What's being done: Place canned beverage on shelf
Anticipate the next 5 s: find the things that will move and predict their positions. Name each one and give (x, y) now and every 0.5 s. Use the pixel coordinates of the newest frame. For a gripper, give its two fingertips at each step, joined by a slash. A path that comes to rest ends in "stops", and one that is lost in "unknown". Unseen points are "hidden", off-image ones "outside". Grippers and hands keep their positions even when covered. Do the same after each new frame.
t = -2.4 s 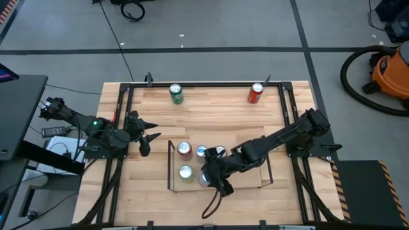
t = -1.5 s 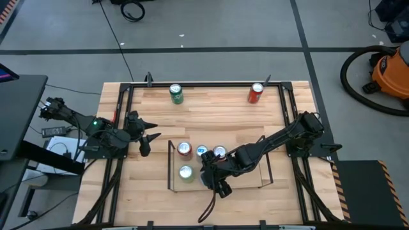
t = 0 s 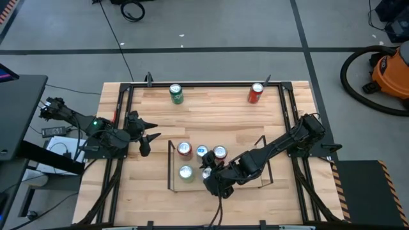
robot's right gripper: (209, 184)/(200, 167) (208, 180)/(200, 164) (204, 169)/(199, 152) (216, 130)/(218, 112) (230, 105)/(235, 90) (245, 85)/(257, 76) (251, 92)/(263, 86) (248, 95)/(259, 89) (248, 97)/(257, 91) (247, 113)/(248, 102) (244, 124)/(240, 112)

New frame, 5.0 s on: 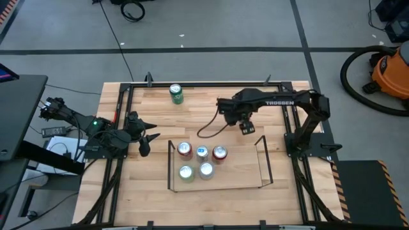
red can: hidden hidden hidden (230, 180) (230, 182) hidden hidden hidden hidden (238, 176) (238, 175)
robot's left gripper: (157, 126)/(161, 134) (157, 126)/(161, 134) (157, 126)/(161, 134) (157, 126)/(161, 134) (161, 131)/(163, 140) (166, 138)/(168, 146) stops
robot's right gripper: (244, 124)/(240, 112) (240, 143)/(234, 130) (249, 165)/(240, 153) (241, 185)/(229, 174) (241, 187)/(228, 180) (248, 182)/(234, 176) (247, 182)/(234, 173) (248, 182)/(233, 171) (249, 182)/(233, 170) (259, 177)/(248, 161) (256, 178)/(252, 165)

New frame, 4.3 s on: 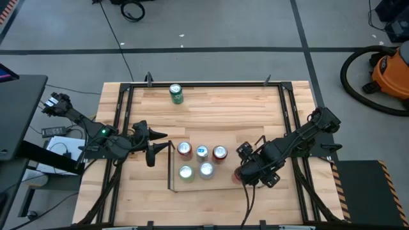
red can: (238, 176) (238, 175) hidden (229, 171) stops
robot's left gripper: (168, 135)/(170, 143) (168, 135)/(170, 143) (168, 135)/(170, 143) (168, 135)/(170, 143) (168, 135)/(170, 143) (168, 120)/(173, 127) (163, 100)/(169, 106) (167, 91)/(176, 101) (170, 87)/(178, 97) (176, 87)/(183, 96) (181, 89)/(186, 97)
robot's right gripper: (259, 176)/(245, 161) (258, 178)/(251, 164) (250, 177)/(248, 167) (241, 175)/(240, 166) (238, 172)/(238, 163) (243, 152)/(242, 143) (229, 123)/(228, 114) (225, 122)/(226, 112) (220, 123)/(221, 110) stops

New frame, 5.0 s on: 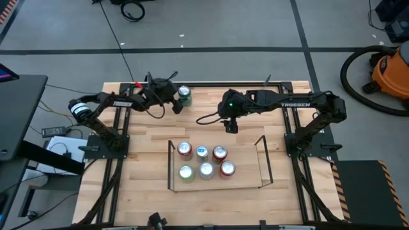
dark green can: (185, 96) (196, 102) (207, 110) (217, 114) (215, 119) stops
robot's left gripper: (182, 89)/(187, 98) (195, 96)/(199, 106) (203, 102)/(209, 112) (213, 107)/(220, 116) (211, 111)/(218, 121) (212, 111)/(219, 122) (209, 105)/(216, 118) (198, 111)/(206, 125) (192, 119)/(200, 134) (188, 120)/(195, 134) (188, 120)/(195, 134)
robot's right gripper: (220, 122)/(221, 109) (224, 120)/(225, 107) (229, 121)/(231, 108) (237, 121)/(240, 109) (236, 126)/(238, 114) (236, 128)/(238, 115) (230, 125)/(232, 112) (217, 125)/(219, 112) (211, 124)/(214, 109) (213, 125)/(212, 112) (220, 127)/(213, 115)

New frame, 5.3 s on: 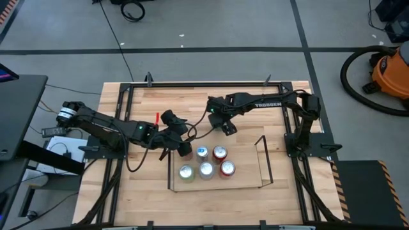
robot's right gripper: (221, 128)/(216, 114) (219, 129)/(214, 114) (213, 125)/(218, 110) (217, 124)/(224, 111) (220, 125)/(223, 113) (225, 128)/(219, 116) (225, 128)/(219, 114) (222, 128)/(216, 112) (219, 126)/(218, 109) (219, 124)/(219, 108) (218, 130)/(219, 115)

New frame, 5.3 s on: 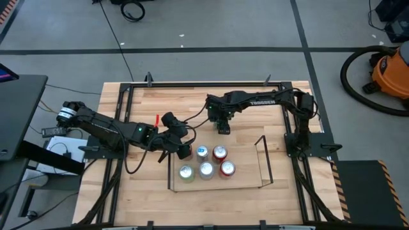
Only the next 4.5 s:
dark green can: (219, 121) (224, 116) (229, 121) (232, 122) (236, 127) hidden hidden hidden hidden hidden
robot's right gripper: (219, 128)/(220, 116) (225, 123)/(224, 110) (230, 128)/(228, 114) (231, 129)/(236, 116) (236, 133)/(237, 120) (251, 148)/(239, 138) (249, 151)/(235, 146) (249, 153)/(234, 150) (251, 154)/(237, 153) (252, 160)/(237, 159)

